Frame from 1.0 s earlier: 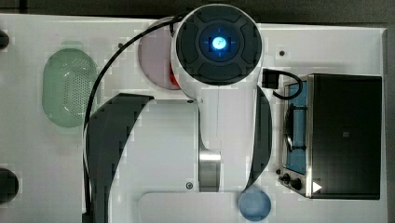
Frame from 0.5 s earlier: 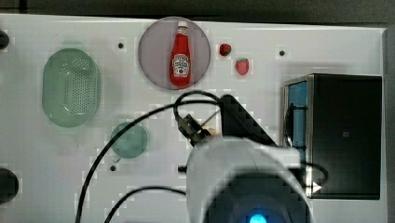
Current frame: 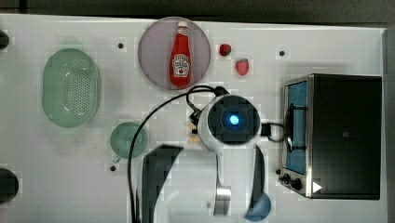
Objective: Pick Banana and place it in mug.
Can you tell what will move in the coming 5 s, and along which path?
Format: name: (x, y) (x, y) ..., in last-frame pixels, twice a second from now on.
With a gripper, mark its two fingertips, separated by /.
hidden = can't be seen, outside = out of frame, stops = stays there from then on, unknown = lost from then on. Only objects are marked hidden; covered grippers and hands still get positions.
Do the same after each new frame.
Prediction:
peeled yellow banana: (201, 132) (201, 132) (201, 132) (201, 132) hidden (204, 130) hidden (116, 164) (128, 152) hidden hidden
gripper: (226, 148)/(201, 125) (226, 132)/(200, 118) (219, 137)/(195, 129) (217, 131)/(197, 123) (207, 127)/(197, 123) (216, 130)/(203, 125) (158, 124)/(138, 117) (110, 163)/(97, 156) (125, 152)/(113, 143) (130, 151)/(108, 134) (146, 144)/(122, 120)

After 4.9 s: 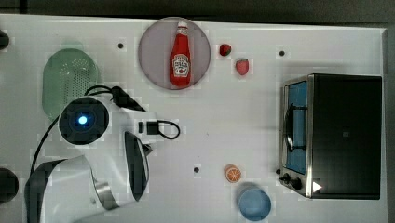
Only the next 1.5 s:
gripper: (141, 145)/(119, 123) (181, 137)/(156, 103) (238, 157)/(215, 118) (236, 156)/(212, 117)

